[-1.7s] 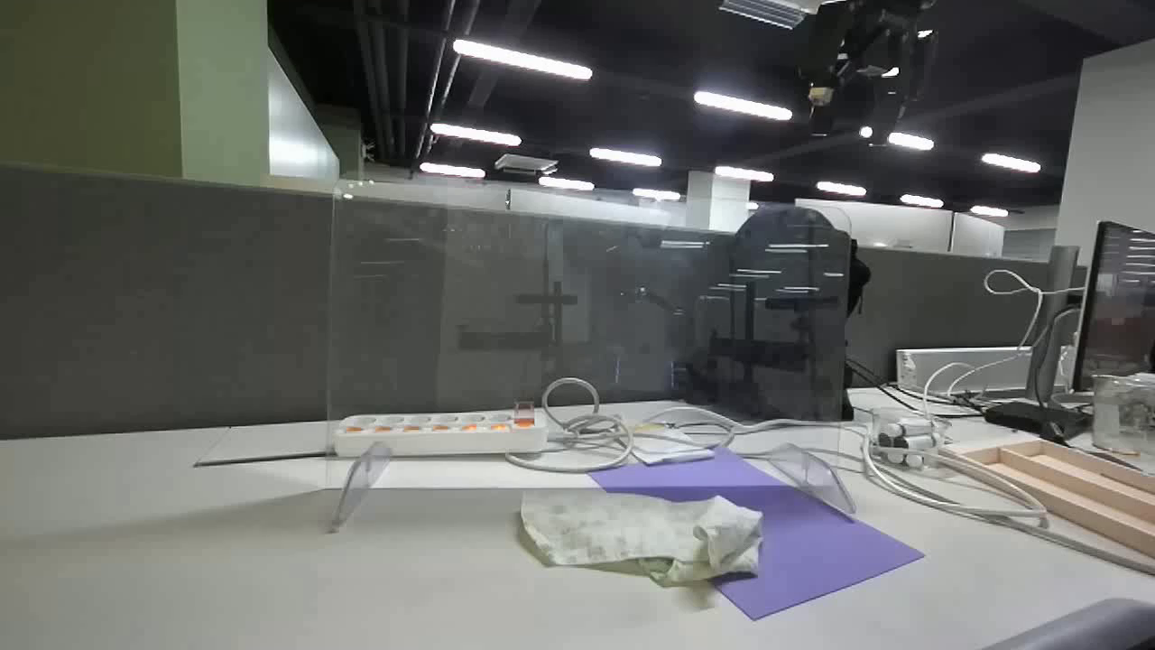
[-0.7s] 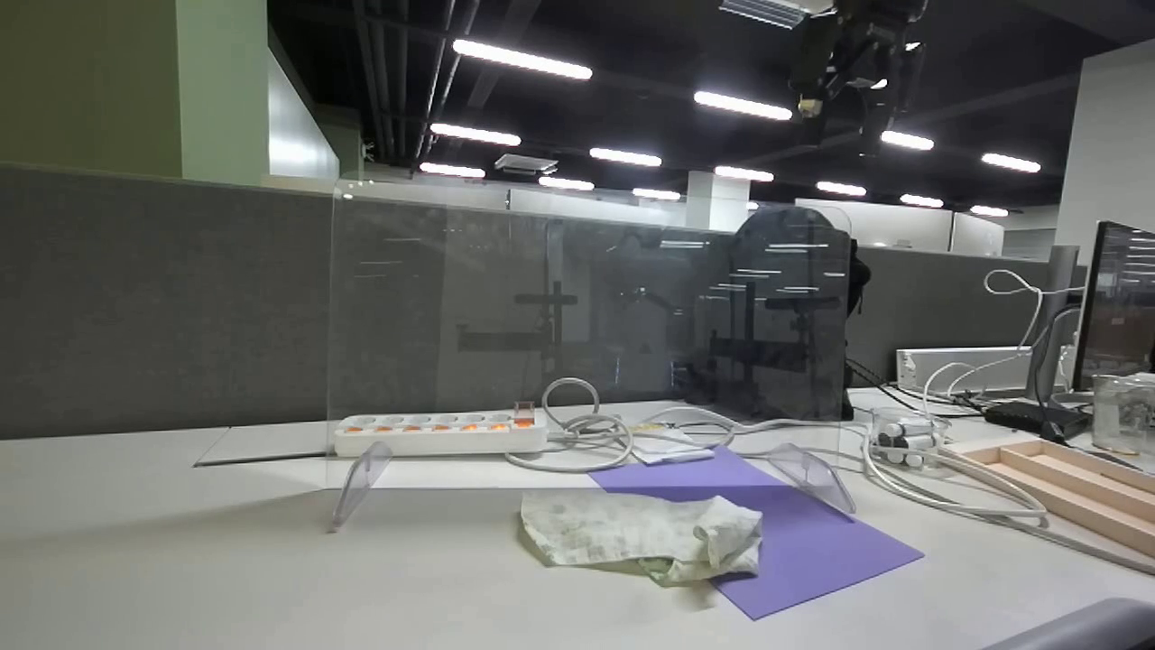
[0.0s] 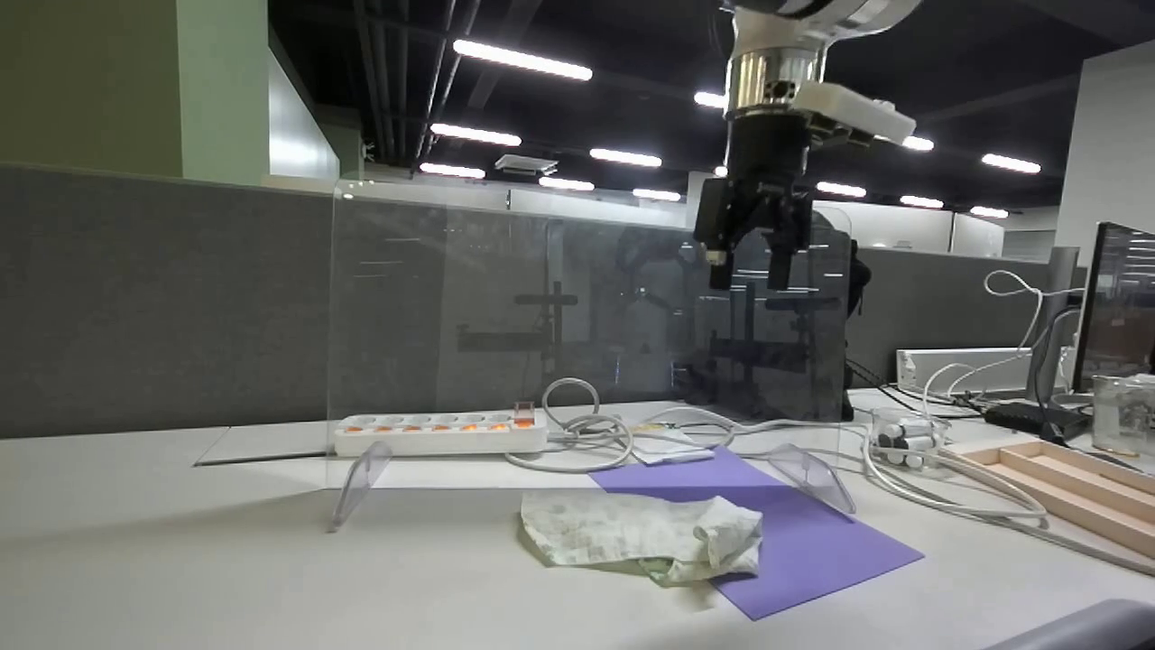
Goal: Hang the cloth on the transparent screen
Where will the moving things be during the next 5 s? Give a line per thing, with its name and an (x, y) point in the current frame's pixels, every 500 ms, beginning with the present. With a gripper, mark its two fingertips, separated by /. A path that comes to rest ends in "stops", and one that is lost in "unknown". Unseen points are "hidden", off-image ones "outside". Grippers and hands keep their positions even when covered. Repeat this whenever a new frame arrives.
gripper: (772, 289)/(721, 290) (717, 363)/(663, 373) (723, 384)/(668, 396) (771, 417)/(724, 439) (793, 461)/(745, 486) (775, 494)/(719, 517) (763, 502)/(705, 525) (758, 520)/(719, 536) (748, 536)/(740, 539) (749, 538)/(747, 538) (755, 516)/(717, 524)

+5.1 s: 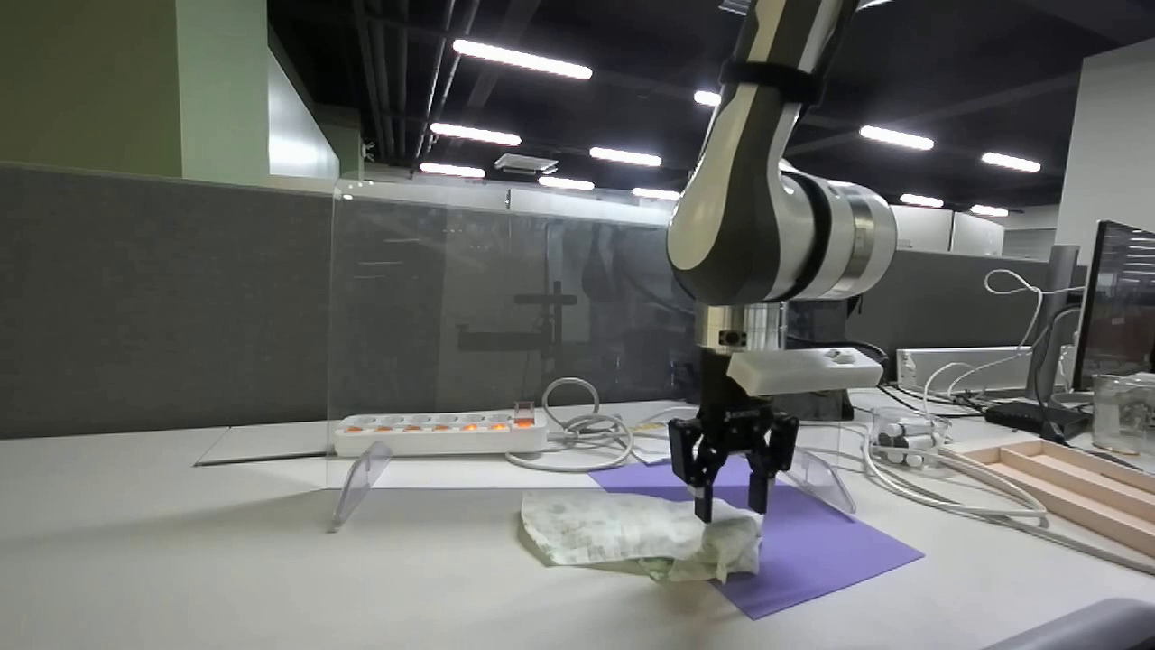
white cloth with green pattern: (644, 536) (644, 536) (644, 536) (644, 536) (651, 532) (641, 479) (635, 432) (617, 397) (571, 318) (571, 228) (596, 200)
gripper: (755, 508)/(708, 518) (767, 506)/(697, 518) (761, 533)/(704, 542) (730, 541)/(710, 543) (698, 505)/(697, 505) (674, 396)/(673, 396) (667, 269)/(665, 269) (651, 262)/(650, 262) (599, 169)/(597, 169) (592, 80)/(591, 80) (622, 77)/(621, 77)

